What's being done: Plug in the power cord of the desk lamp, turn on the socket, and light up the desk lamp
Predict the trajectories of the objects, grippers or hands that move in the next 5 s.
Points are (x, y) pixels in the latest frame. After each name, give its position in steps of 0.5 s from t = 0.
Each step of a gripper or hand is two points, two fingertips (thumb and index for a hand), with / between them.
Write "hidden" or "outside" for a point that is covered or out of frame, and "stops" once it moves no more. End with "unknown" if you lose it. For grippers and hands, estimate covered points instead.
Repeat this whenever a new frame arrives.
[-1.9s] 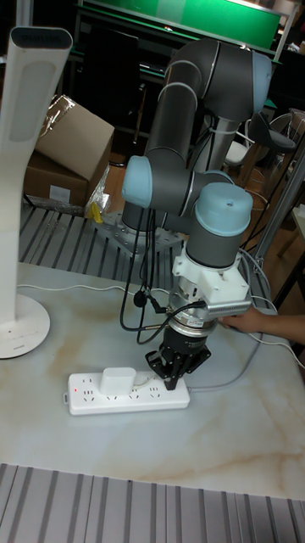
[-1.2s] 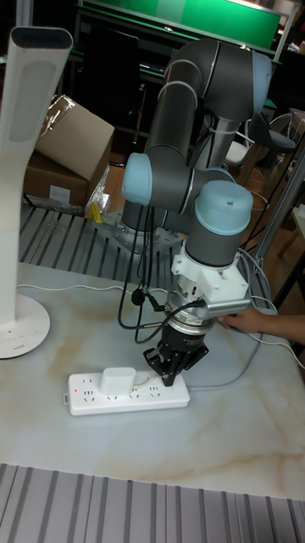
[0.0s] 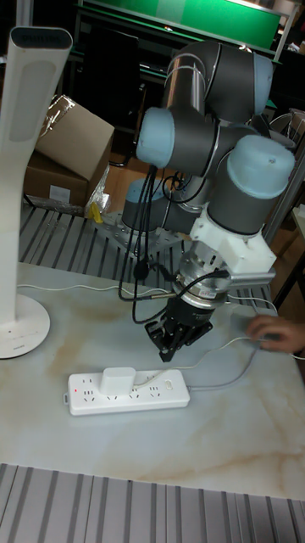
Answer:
black two-finger gripper: (163, 360)/(167, 361) (128, 351)/(133, 353) (94, 342)/(98, 344) (63, 337)/(67, 340) (35, 334)/(38, 338) (20, 326)/(23, 331) (17, 319)/(20, 324) (17, 320)/(20, 325) (17, 314)/(19, 319) (17, 304)/(19, 309) (17, 296)/(19, 301)
human hand: (261, 344)/(247, 334) (261, 361)/(245, 350) (260, 378)/(242, 367) (260, 385)/(241, 374) stops

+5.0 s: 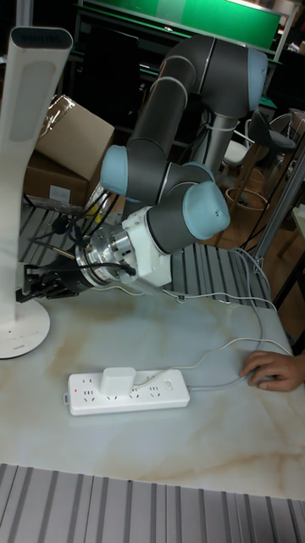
black two-finger gripper: (17, 296)/(19, 301) (8, 312)/(9, 317) (0, 327)/(0, 333) (0, 331)/(0, 336) (0, 336)/(0, 341) (0, 339)/(0, 344) (0, 339)/(0, 344) (0, 336)/(0, 341) stops

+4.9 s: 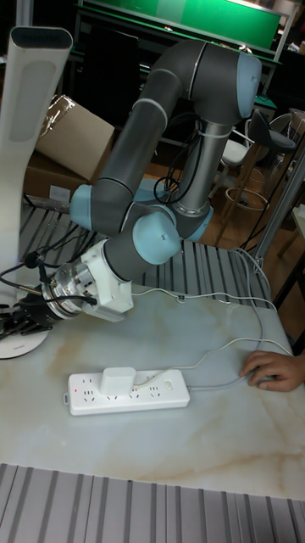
black two-finger gripper: (0, 334)/(0, 339) (0, 337)/(0, 342) (0, 339)/(0, 344) (0, 341)/(0, 346) (0, 339)/(0, 344) (0, 334)/(0, 338) (0, 335)/(0, 339) (0, 336)/(0, 341) (0, 335)/(0, 340) (3, 335)/(5, 339) (9, 334)/(12, 338)

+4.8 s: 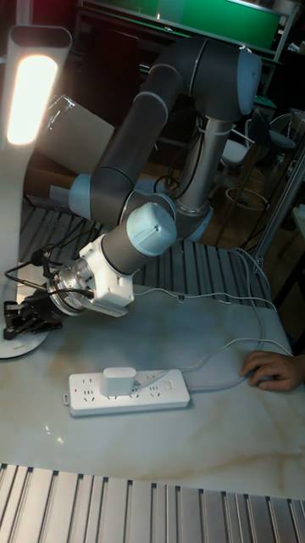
black two-finger gripper: (5, 334)/(8, 339) (15, 332)/(19, 336) (26, 330)/(29, 334) (36, 326)/(39, 329) (49, 319)/(52, 322) (69, 315)/(73, 318) (99, 315)/(103, 316) (123, 315)/(127, 315) (122, 315)/(126, 316) (122, 320)/(126, 321) (122, 324)/(126, 325)
human hand: (260, 386)/(241, 374) (260, 386)/(241, 374) (260, 386)/(241, 374) (260, 386)/(241, 374) (260, 386)/(241, 374) (262, 386)/(243, 376) (266, 387)/(249, 380) (270, 388)/(255, 385) (271, 392)/(261, 393) (270, 394)/(262, 395) (269, 394)/(262, 396)

